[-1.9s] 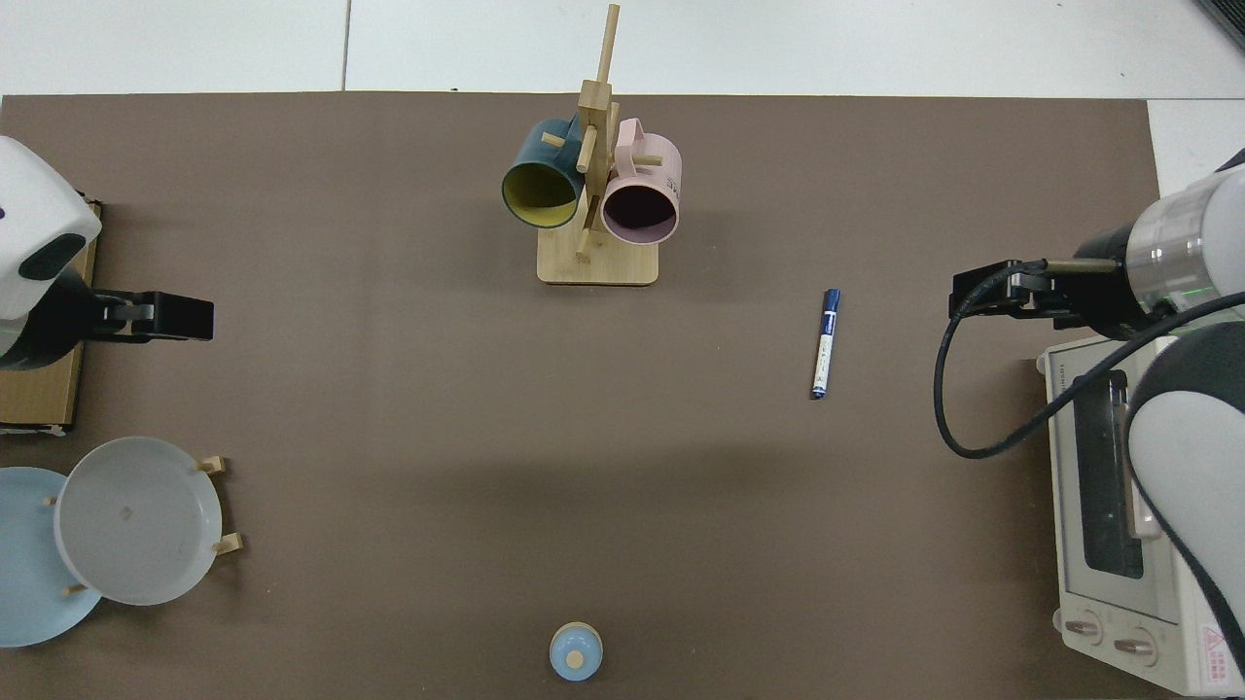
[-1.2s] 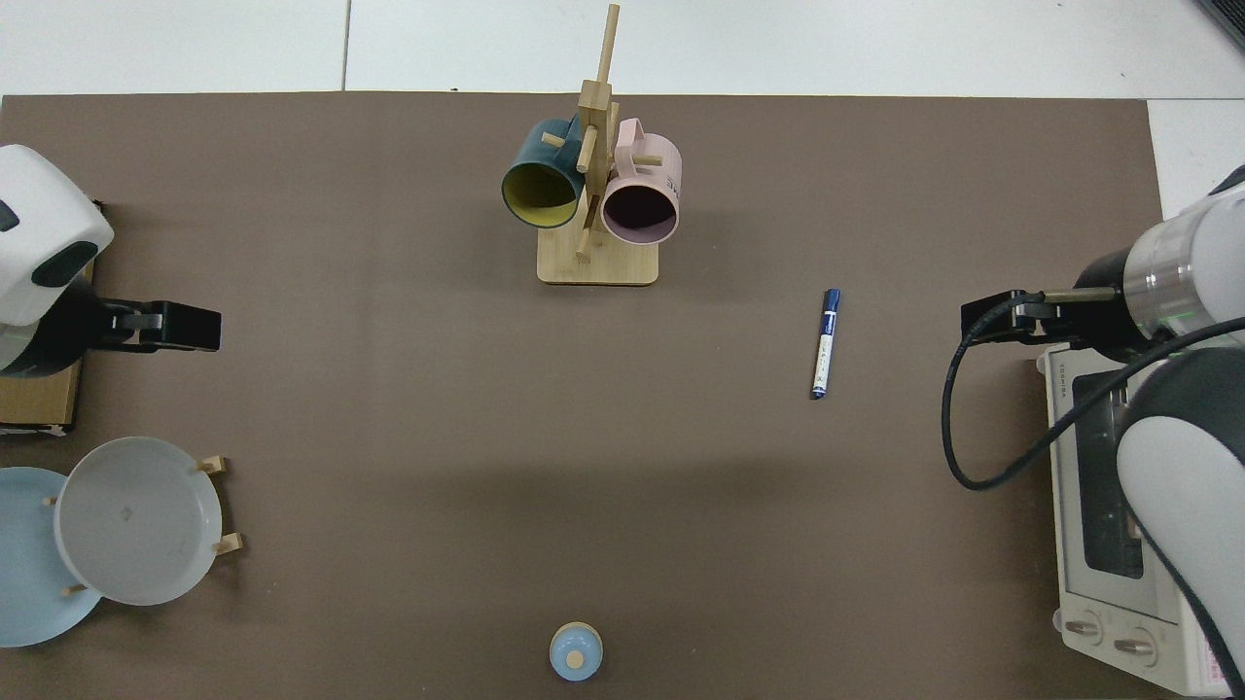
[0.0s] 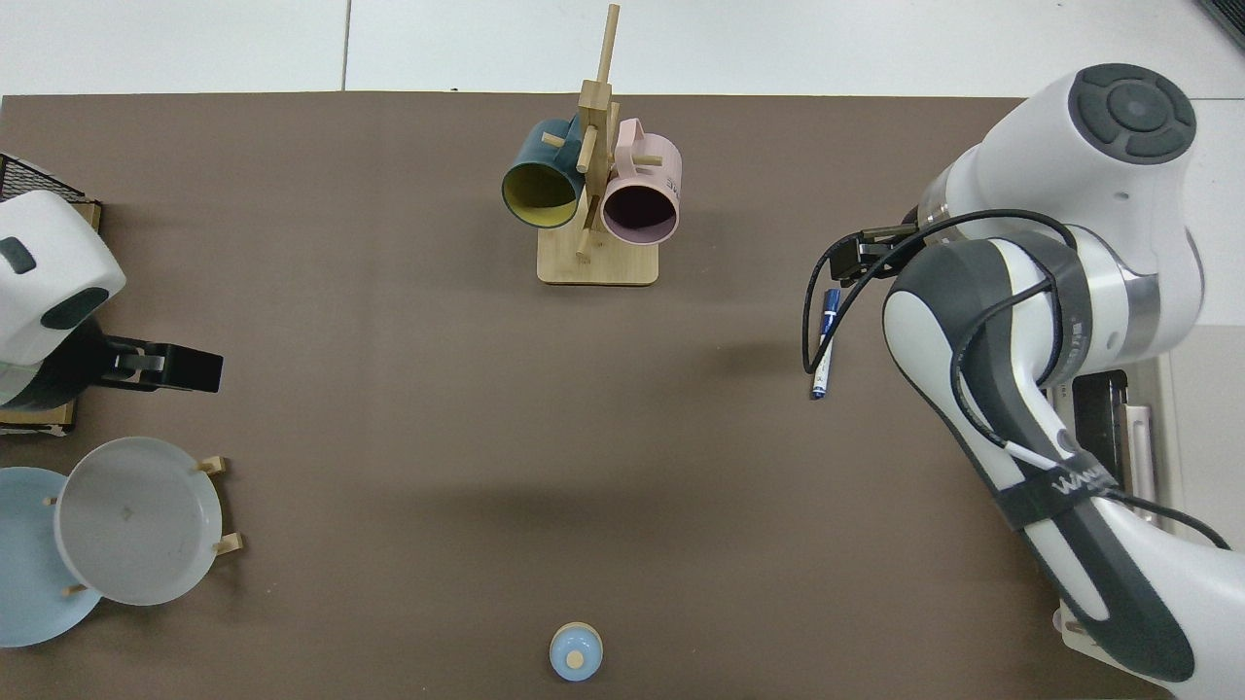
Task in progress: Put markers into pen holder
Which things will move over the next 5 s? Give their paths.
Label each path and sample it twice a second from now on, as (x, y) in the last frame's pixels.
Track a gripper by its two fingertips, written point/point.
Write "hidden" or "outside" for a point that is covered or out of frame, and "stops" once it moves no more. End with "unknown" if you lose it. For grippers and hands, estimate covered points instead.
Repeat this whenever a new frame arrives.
blue and white marker: (825, 344) (825, 344) (825, 344) (825, 344) (825, 344) (825, 344) (818, 344) (797, 352) (734, 370) (617, 394) (603, 397)
robot's left gripper: (210, 379)/(98, 371) (209, 381)/(97, 374) (204, 383)/(93, 376) (204, 384)/(93, 377) (204, 384)/(93, 378) (204, 384)/(93, 378) (206, 403)/(104, 373) (232, 431)/(143, 388) (280, 444)/(198, 402) (386, 467)/(314, 417) (463, 480)/(398, 419)
robot's right gripper: (925, 276)/(844, 279) (897, 290)/(821, 289) (872, 284)/(804, 278) (856, 300)/(801, 293) (843, 302)/(823, 298) (837, 300)/(825, 298) (835, 293)/(822, 289) (833, 319)/(820, 312) (782, 334)/(772, 322) (672, 367)/(663, 353) (656, 377)/(648, 363)

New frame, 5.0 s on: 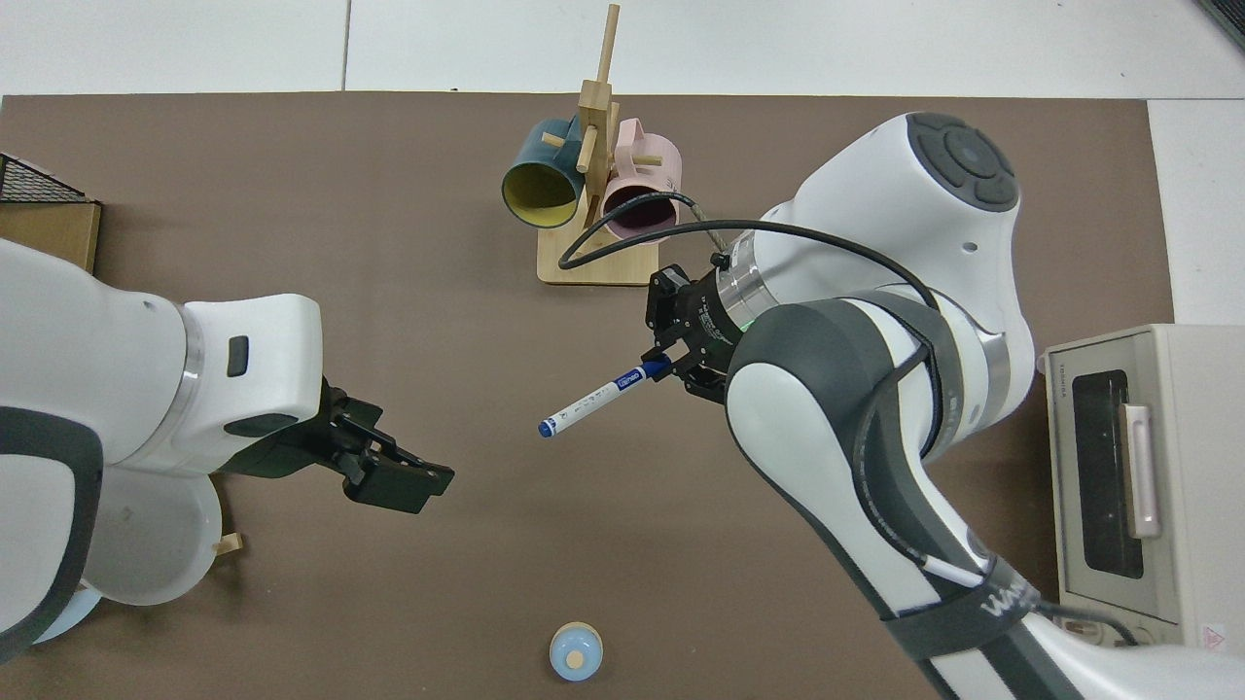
blue and white marker: (603, 397) (544, 471) (556, 487) (546, 487) (541, 480) (541, 471) (514, 464) (412, 436) (312, 409) (104, 346) (31, 322)
robot's left gripper: (462, 479)/(397, 419) (515, 521)/(451, 450) (522, 544)/(463, 469) (521, 538)/(476, 480) (514, 518)/(504, 504) (510, 513)/(499, 500) (490, 509)/(477, 497) (392, 480)/(378, 469) (223, 434)/(210, 420) (30, 372)/(19, 354) outside
robot's right gripper: (656, 377)/(648, 363) (602, 447)/(593, 433) (606, 469)/(596, 455) (602, 466)/(592, 451) (600, 459)/(591, 444) (614, 463)/(573, 391) (705, 409)/(642, 327) (785, 383)/(710, 322) (817, 390)/(736, 343) (835, 382)/(754, 336) (972, 306)/(879, 295)

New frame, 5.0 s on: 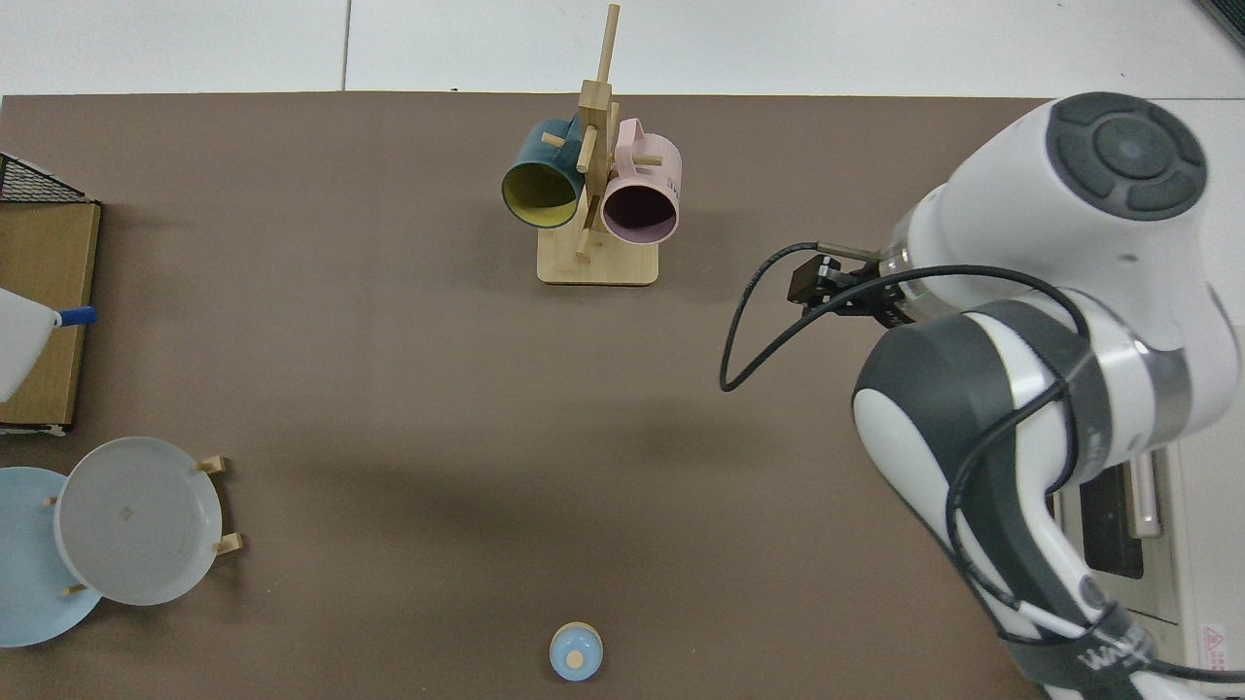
blue and white marker: (27, 321) (0, 307) hidden hidden hidden hidden hidden hidden hidden hidden hidden
robot's right gripper: (984, 303)/(890, 292) (1099, 301)/(993, 298) (1090, 307)/(984, 306) stops

